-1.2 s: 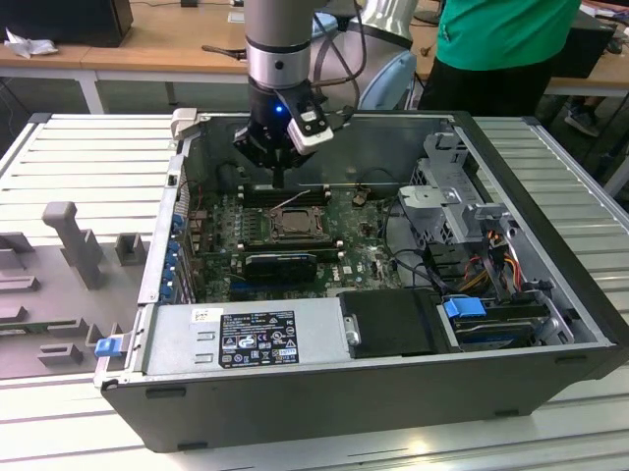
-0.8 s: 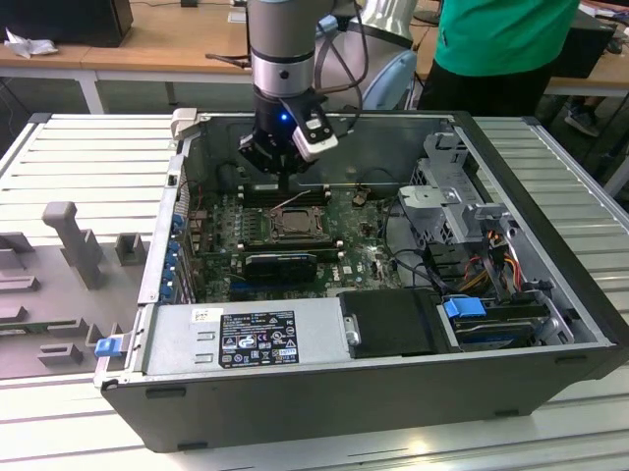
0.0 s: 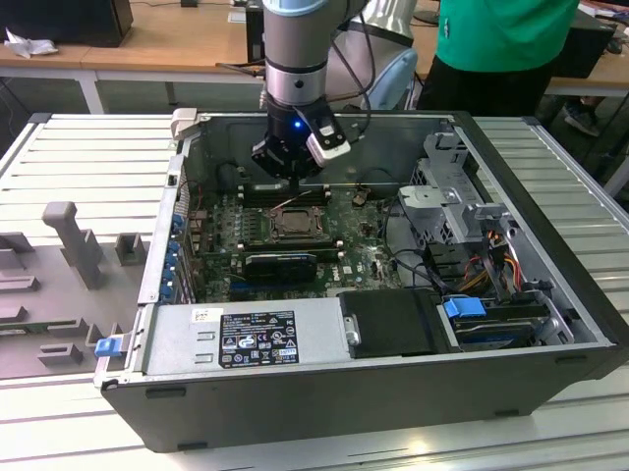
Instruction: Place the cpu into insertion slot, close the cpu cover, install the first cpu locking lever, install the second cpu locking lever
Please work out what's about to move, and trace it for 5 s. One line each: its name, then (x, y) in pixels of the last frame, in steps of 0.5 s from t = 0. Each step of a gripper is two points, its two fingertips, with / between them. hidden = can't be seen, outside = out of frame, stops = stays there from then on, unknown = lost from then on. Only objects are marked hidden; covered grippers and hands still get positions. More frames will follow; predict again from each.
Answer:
gripper: (294, 195)/(293, 195) (299, 197)/(298, 197) (301, 200)/(300, 200) (302, 202)/(301, 202) (303, 203)/(302, 203) (303, 205)/(303, 205) (303, 206)/(303, 206) (303, 206)/(303, 206) (303, 207)/(303, 207) (304, 200)/(303, 200) (304, 201)/(304, 201)

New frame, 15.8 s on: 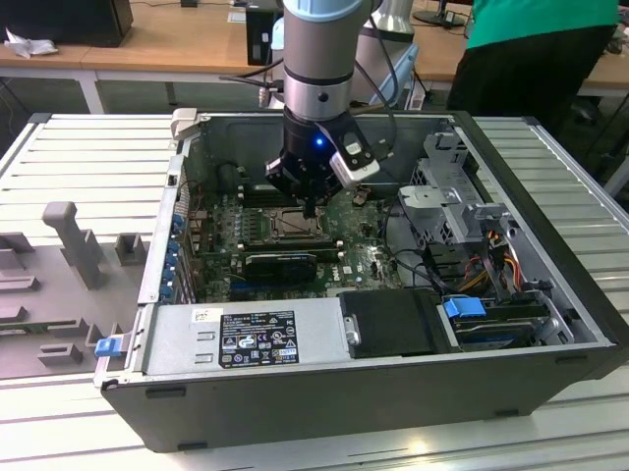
gripper: (309, 216)/(309, 216) (310, 219)/(309, 219) (309, 225)/(308, 225) (294, 227)/(294, 227) (293, 233)/(292, 233) (287, 238)/(287, 238) (282, 235)/(282, 235) (279, 237)/(278, 237) (277, 238)/(276, 238) (272, 239)/(271, 239) (272, 240)/(271, 240)

